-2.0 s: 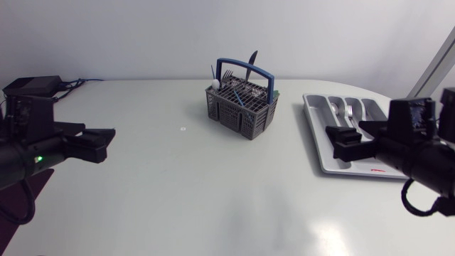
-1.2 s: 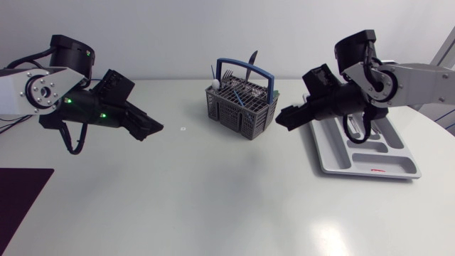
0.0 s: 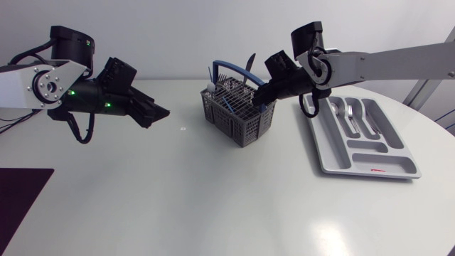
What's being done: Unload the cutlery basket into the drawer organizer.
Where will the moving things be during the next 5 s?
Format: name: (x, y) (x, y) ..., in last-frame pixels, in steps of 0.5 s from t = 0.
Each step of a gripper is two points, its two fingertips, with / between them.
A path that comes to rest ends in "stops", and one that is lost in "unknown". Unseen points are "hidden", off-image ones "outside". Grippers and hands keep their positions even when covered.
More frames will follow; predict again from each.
gray cutlery basket with blue handle: (238, 110) (230, 132) stops
blue chopstick: (234, 113) (226, 136) (226, 136) (226, 136) (226, 136) (226, 136) (222, 131) (217, 126) (207, 121) (233, 145) (258, 163)
white plastic spoon: (214, 97) (204, 117) hidden hidden hidden hidden hidden (203, 119) (203, 119) hidden (203, 119)
metal fork: (219, 91) (210, 110) (210, 110) (210, 110) (210, 110) (210, 110) (209, 110) (209, 111) (209, 112) hidden hidden
blue chopstick: (213, 87) (200, 107) hidden hidden hidden hidden hidden (199, 110) (199, 110) hidden hidden
robot's left gripper: (155, 106)/(173, 121) (170, 122)/(185, 139) (196, 116)/(209, 132) (208, 116)/(221, 127) (213, 123)/(220, 129) (217, 132)/(222, 136) (227, 128)/(230, 131) (215, 118)/(217, 120) (186, 98)/(188, 100) (229, 115)/(231, 118) (253, 139)/(255, 142)
robot's right gripper: (254, 98)/(258, 96) (249, 120)/(258, 113) (269, 132)/(292, 114) (276, 157)/(298, 137) (275, 165)/(297, 144) (273, 167)/(295, 146) (272, 169)/(294, 147) (269, 170)/(291, 147) (267, 170)/(289, 145) (265, 165)/(289, 134) (256, 176)/(273, 150)

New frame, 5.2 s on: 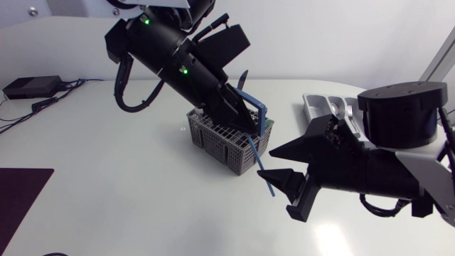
blue chopstick: (260, 164) (279, 156) (299, 148) (330, 129) (333, 129) (330, 138) (328, 144) stops
white plastic spoon: (203, 119) (203, 119) (203, 119) (203, 119) (203, 119) (203, 119) (203, 119) (204, 119) (204, 119) (204, 118) (191, 99)
robot's left gripper: (254, 138)/(256, 142) (252, 136)/(256, 141) (192, 50)/(211, 56) (154, 63)/(174, 70) (162, 89)/(178, 96) (168, 103)/(182, 110) (183, 96)/(189, 101) (194, 105)/(198, 109) (202, 111)/(203, 114) (201, 113)/(202, 114) (187, 93)/(188, 94)
robot's right gripper: (257, 175)/(269, 156) (259, 171)/(260, 169) (299, 161)/(299, 160) (329, 139)/(330, 138) (333, 135)/(334, 135) (326, 142)/(335, 142) (318, 138)/(342, 135) (313, 135)/(339, 131) (314, 140)/(340, 136) (309, 139)/(335, 133) (286, 126)/(313, 114)

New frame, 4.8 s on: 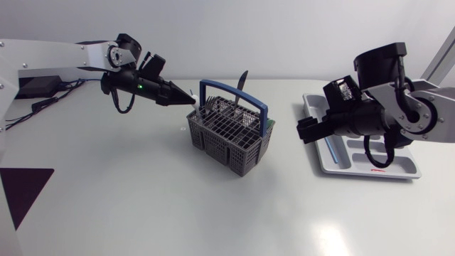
white plastic spoon: (200, 112) (179, 80) (204, 92) (237, 128) (248, 144) (251, 150) (266, 154) (341, 149) (376, 150) (387, 146) (386, 151)
robot's left gripper: (195, 104)/(195, 105) (172, 72)/(172, 73) (194, 81)/(193, 83) (233, 134)/(232, 137) (244, 143)/(243, 147) (246, 147)/(245, 150) (242, 122)/(237, 139) (208, 93)/(220, 114) (198, 89)/(211, 110) (193, 91)/(206, 111) (191, 92)/(204, 112)
robot's right gripper: (295, 130)/(322, 121) (270, 126)/(298, 108) (254, 135)/(278, 110) (246, 162)/(263, 129) (247, 174)/(257, 147) (244, 168)/(246, 160) (254, 168)/(254, 167) (337, 157)/(337, 157) (372, 156)/(372, 156) (388, 144)/(388, 144) (383, 156)/(383, 155)

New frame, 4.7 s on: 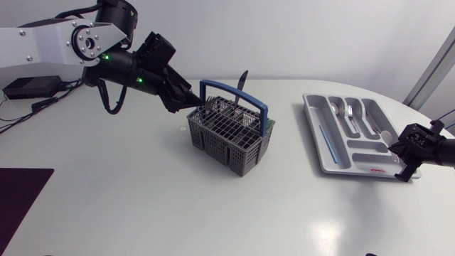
white plastic spoon: (390, 144) (384, 156) (377, 168) stops
metal fork: (209, 113) (209, 113) (209, 113) (209, 113) (209, 113) (209, 113) (207, 113) (203, 110) (201, 103) stops
robot's left gripper: (191, 92)/(204, 111) (191, 93)/(204, 112) (189, 92)/(201, 113) (189, 96)/(201, 120) (202, 96)/(213, 119) (212, 103)/(218, 118) (217, 99)/(219, 103) (206, 93)/(207, 96) (202, 81)/(204, 84) (205, 87)/(206, 91) (198, 81)/(199, 85)
robot's right gripper: (388, 151)/(388, 151) (379, 164)/(382, 158) (373, 160)/(385, 140) (334, 157)/(349, 133) (315, 159)/(331, 135) (312, 160)/(327, 137) (307, 162)/(323, 139) (300, 165)/(315, 141) (294, 167)/(309, 143) (276, 166)/(290, 139) (221, 147)/(238, 125)

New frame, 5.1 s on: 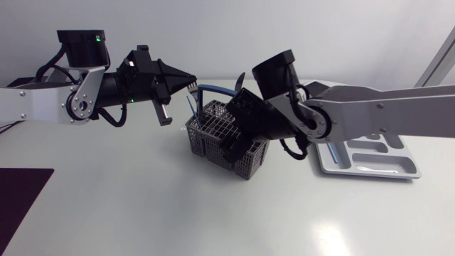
metal fork: (198, 102) (198, 103) (199, 98) (222, 93) (245, 89) (263, 91) (263, 93) (264, 96) (286, 102) (338, 102) (369, 99)
robot's left gripper: (197, 83)/(198, 87) (197, 82)/(198, 87) (200, 76)/(201, 81) (229, 81)/(231, 85) (243, 64)/(247, 67) (261, 63)/(265, 66) (262, 67)/(266, 70) (263, 69)/(267, 72) (263, 44)/(267, 47) (207, 12)/(234, 32) (191, 42)/(213, 63)
robot's right gripper: (217, 146)/(234, 125) (212, 145)/(229, 127) (216, 140)/(233, 122) (249, 107)/(272, 87) (251, 115)/(276, 94) (253, 106)/(270, 93) (259, 102)/(263, 99) (259, 105)/(260, 104) (267, 114)/(268, 113) (343, 103)/(344, 103) (372, 96)/(373, 96)

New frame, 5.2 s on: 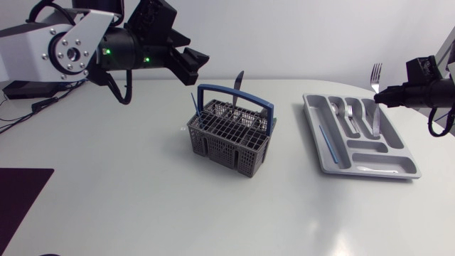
metal fork: (376, 99) (370, 102) (369, 106) (366, 111) (360, 115) (353, 119) stops
robot's left gripper: (191, 47)/(213, 69) (189, 49)/(211, 70) (189, 52)/(210, 73) (189, 53)/(210, 74) (187, 51)/(209, 72) (181, 56)/(202, 77) (177, 80)/(196, 97) (180, 90)/(197, 96) (185, 97)/(198, 102) (191, 98)/(197, 100) (192, 92)/(196, 94)
robot's right gripper: (373, 99)/(374, 99) (369, 102)/(369, 102) (369, 103)/(370, 103) (365, 114)/(365, 114) (360, 117)/(362, 117) (359, 115)/(373, 116) (328, 105)/(347, 101) (292, 118)/(311, 110) (273, 132)/(292, 121) (256, 143)/(273, 129) (256, 143)/(273, 129)

